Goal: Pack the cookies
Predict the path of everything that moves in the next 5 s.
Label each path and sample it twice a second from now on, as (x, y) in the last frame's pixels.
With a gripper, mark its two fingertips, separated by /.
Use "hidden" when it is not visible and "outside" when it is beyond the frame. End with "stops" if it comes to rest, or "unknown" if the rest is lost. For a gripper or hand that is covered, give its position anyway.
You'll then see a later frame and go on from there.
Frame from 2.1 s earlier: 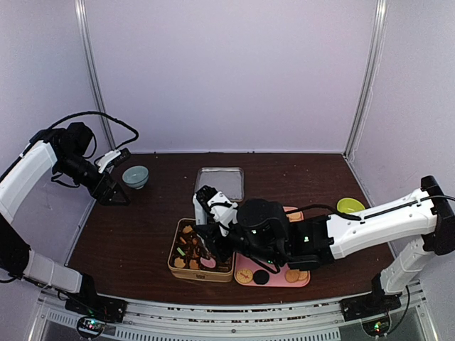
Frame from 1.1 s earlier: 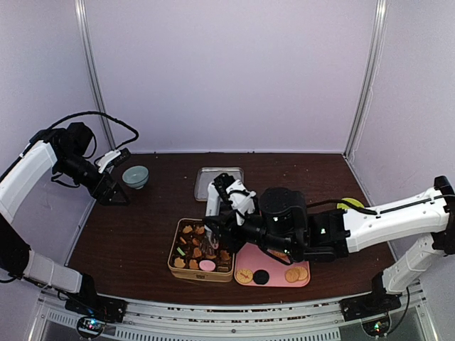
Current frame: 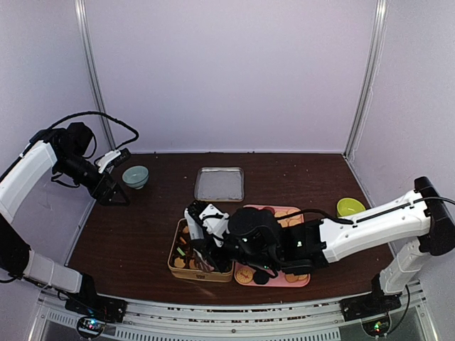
white-handled metal tongs: (198, 241) (200, 230) (204, 230) (207, 230) (205, 233) (205, 234) (206, 233) (208, 234) (210, 235) stops
robot's right gripper: (191, 242)/(199, 232) (195, 230)/(202, 223) (198, 230)/(205, 224) (202, 229)/(210, 223) (198, 234)/(205, 228) (198, 235)/(205, 230) (200, 234)/(207, 229) (204, 234)/(212, 228) (207, 237)/(214, 232) (207, 235)/(215, 228) (206, 232)/(213, 227)

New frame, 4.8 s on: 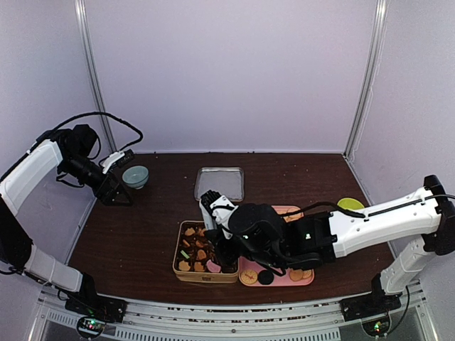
white-handled metal tongs: (213, 233) (213, 235) (213, 237) (237, 216) (275, 220) (306, 230) (306, 233) (303, 235) (290, 232) (283, 232) (288, 236)
small tan round cookie: (296, 274) (296, 274) (296, 274) (296, 274) (296, 274) (296, 274) (290, 271) (280, 267) (278, 266) (278, 266) (283, 266)
robot's right gripper: (206, 233)/(214, 227) (205, 235)/(211, 230) (208, 239)/(214, 233) (227, 210)/(237, 203) (282, 224)/(293, 219) (301, 229)/(313, 225) (301, 236)/(310, 233) (300, 236)/(308, 233) (283, 230)/(294, 226) (277, 229)/(290, 225) (279, 236)/(292, 231)

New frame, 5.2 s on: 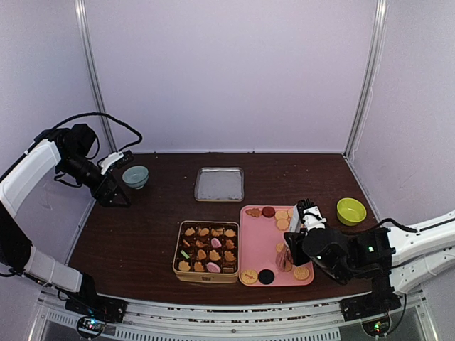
white-handled metal tongs: (291, 238) (292, 237) (293, 235) (292, 236) (288, 238) (283, 243) (281, 248) (286, 242) (291, 239) (293, 237) (296, 235)
robot's right gripper: (286, 235)/(296, 232) (291, 228)/(301, 225) (286, 224)/(294, 221) (286, 234)/(299, 229) (284, 233)/(296, 228) (275, 244)/(286, 238) (273, 248)/(282, 242) (280, 238)/(289, 233) (284, 239)/(294, 234) (288, 237)/(301, 232) (288, 236)/(302, 232)

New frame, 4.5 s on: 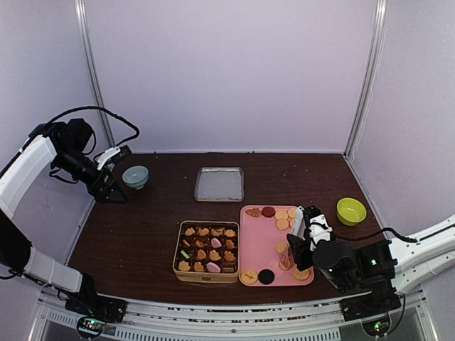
white-handled metal tongs: (293, 237) (297, 235) (298, 234) (293, 236) (289, 238) (284, 232) (274, 237) (267, 240) (267, 239) (268, 233) (261, 238)
small tan round cookie: (286, 264) (285, 264) (282, 265) (273, 266) (265, 267) (261, 266) (259, 266) (258, 266) stops
robot's right gripper: (288, 237)/(301, 232) (289, 236)/(302, 232) (290, 235)/(302, 232) (284, 236)/(295, 232) (283, 239)/(295, 236) (278, 230)/(290, 226) (264, 239)/(277, 235) (261, 240)/(274, 236) (257, 240)/(268, 236) (262, 233)/(272, 230) (254, 240)/(266, 235)

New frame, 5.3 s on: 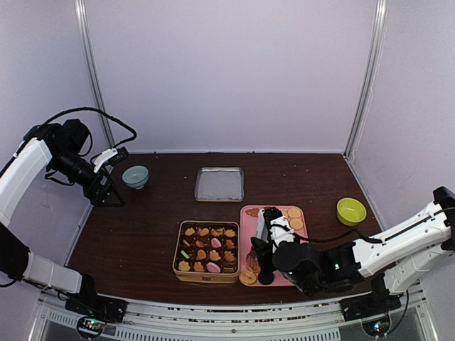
white-handled metal tongs: (259, 240) (260, 240) (262, 240) (258, 242) (253, 246) (252, 246) (253, 240) (263, 236) (268, 235) (269, 238) (271, 238)
small tan round cookie: (254, 266) (250, 270) (247, 274) (247, 274) (246, 276) (246, 276) (254, 275) (261, 270) (264, 267) stops
yellow round cookie with red marks: (247, 277) (248, 282) (248, 287) (248, 287) (248, 288) stops
black sandwich cookie: (266, 277) (266, 277) (266, 277) (266, 277) (266, 277) (266, 277) (270, 277) (274, 277) stops
robot's right gripper: (252, 240)/(265, 235) (255, 242)/(268, 238) (257, 242)/(263, 239) (251, 246)/(263, 240) (246, 248)/(258, 242) (246, 250)/(257, 244) (250, 237)/(260, 232) (260, 232)/(272, 226) (261, 235)/(274, 230) (262, 238)/(275, 233) (266, 238)/(272, 236)

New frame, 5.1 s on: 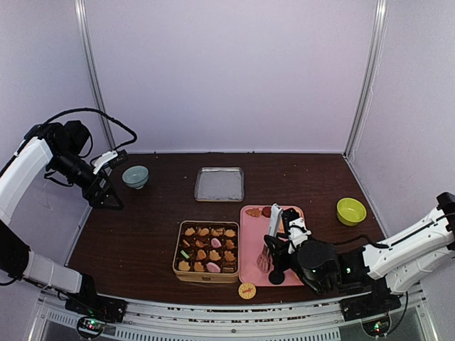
white-handled metal tongs: (271, 238) (253, 216) (232, 228) (226, 236) (228, 230) (264, 217) (291, 217) (293, 225) (290, 233) stops
small tan round cookie: (264, 264) (248, 247) (235, 257) hidden (230, 269) stops
robot's left gripper: (116, 193)/(123, 207) (115, 194)/(123, 208) (115, 196)/(122, 211) (114, 197)/(122, 213) (114, 197)/(122, 213) (115, 197)/(123, 213) (118, 197)/(127, 213) (145, 179)/(158, 188) (183, 175)/(198, 182) (190, 189)/(202, 194) (192, 190)/(198, 193)
robot's right gripper: (266, 238)/(273, 235) (252, 213)/(259, 210) (225, 234)/(231, 229) (220, 237)/(227, 232) (220, 235)/(231, 227) (255, 214)/(264, 210) (292, 217)/(302, 217) (287, 218)/(298, 222) (283, 215)/(302, 223) (279, 208)/(297, 213) (275, 200)/(295, 203)

